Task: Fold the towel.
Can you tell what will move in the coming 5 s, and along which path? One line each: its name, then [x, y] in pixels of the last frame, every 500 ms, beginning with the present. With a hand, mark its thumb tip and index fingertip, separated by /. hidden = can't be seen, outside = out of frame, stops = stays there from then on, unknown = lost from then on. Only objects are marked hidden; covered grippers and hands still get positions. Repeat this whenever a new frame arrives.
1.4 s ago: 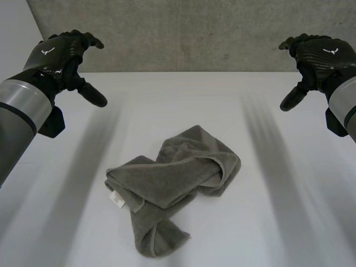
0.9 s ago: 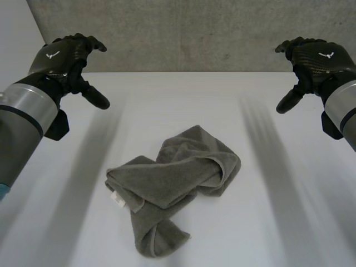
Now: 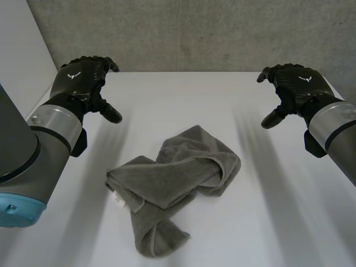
grey towel: [171, 184] [171, 183] [170, 182] [153, 121] [178, 160] [189, 174] [194, 178] [194, 177] [196, 176] stops
left hand: [119, 120]/[117, 71] [122, 137]/[124, 101] [126, 154]/[130, 130] [106, 64]/[115, 46] [116, 160]/[126, 139] [137, 183]/[147, 166] [139, 187]/[147, 169] [135, 186]/[144, 167] [134, 185]/[143, 166] [133, 187]/[141, 168] [131, 188]/[140, 169]
right hand: [264, 126]/[258, 81] [248, 140]/[240, 105] [232, 154]/[222, 129] [239, 66]/[225, 43] [259, 127]/[240, 111] [237, 167]/[222, 125] [206, 189]/[194, 141] [219, 177]/[215, 153] [255, 171]/[241, 129] [258, 171]/[245, 136] [261, 171]/[248, 142]

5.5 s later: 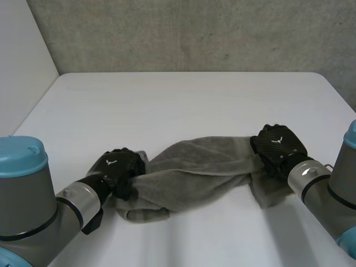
grey towel: [198, 175] [206, 173] [208, 159] [196, 109] [191, 125] [188, 133] [187, 138] [187, 140] [187, 136] stops
left hand: [131, 192]/[141, 175] [123, 196]/[132, 177] [113, 172]/[121, 153] [98, 85]/[104, 64] [98, 132]/[104, 117] [96, 149]/[102, 136] [93, 153]/[100, 140] stops
right hand: [267, 174]/[255, 151] [286, 162]/[275, 144] [296, 139]/[285, 123] [290, 68]/[278, 52] [273, 127]/[260, 109] [278, 157]/[262, 140] [282, 178]/[263, 159] [282, 182]/[262, 159] [288, 162]/[270, 140] [279, 169]/[263, 148] [273, 165]/[260, 147]

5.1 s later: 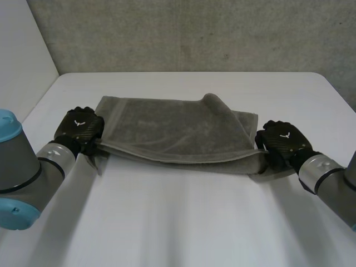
grey towel: [187, 136] [187, 132] [190, 126] [192, 56] [184, 115] [190, 129] [191, 137] [187, 136] [186, 138] stops
left hand: [92, 152]/[99, 139] [90, 157]/[97, 142] [73, 131]/[80, 114] [60, 12]/[68, 1] [86, 120]/[93, 106] [80, 126]/[88, 111] [88, 124]/[97, 109] [99, 120]/[107, 106] [93, 114]/[104, 79] [81, 139]/[96, 98] [82, 157]/[97, 113]
right hand: [271, 165]/[260, 147] [283, 142]/[272, 127] [292, 128]/[279, 115] [322, 0]/[309, 0] [274, 127]/[261, 109] [296, 126]/[283, 111] [291, 122]/[279, 108] [274, 119]/[263, 105] [281, 110]/[265, 72] [286, 157]/[261, 116] [289, 162]/[274, 149]

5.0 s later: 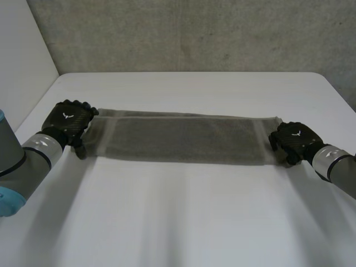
grey towel: [186, 139] [194, 140] [194, 140] [214, 142] [209, 146] [194, 147] [193, 147] [192, 146] [188, 145] [193, 148] [202, 153]
left hand: [82, 157]/[97, 113] [81, 157]/[96, 114] [82, 160]/[97, 116] [80, 158]/[95, 113] [80, 158]/[94, 113] [99, 149]/[112, 103] [156, 149]/[174, 102] [164, 157]/[176, 115] [132, 157]/[135, 116] [120, 155]/[127, 125] [119, 154]/[126, 129]
right hand: [289, 162]/[274, 149] [300, 163]/[287, 149] [298, 167]/[285, 148] [334, 142]/[323, 129] [217, 115]/[201, 95] [177, 159]/[158, 135] [250, 171]/[224, 127] [244, 189]/[219, 148] [240, 185]/[218, 150] [249, 175]/[231, 146] [239, 159]/[223, 137]

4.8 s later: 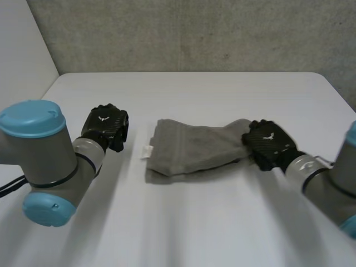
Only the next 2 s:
grey towel: [201, 149] [203, 159] [200, 159] stops
left hand: [118, 149]/[125, 139] [120, 162]/[128, 115] [153, 155]/[160, 105] [180, 156]/[189, 106] [177, 183]/[185, 137]
right hand: [259, 165]/[245, 142] [209, 149]/[191, 130] [220, 161]/[201, 126] [225, 174]/[207, 127] [226, 181]/[215, 137]

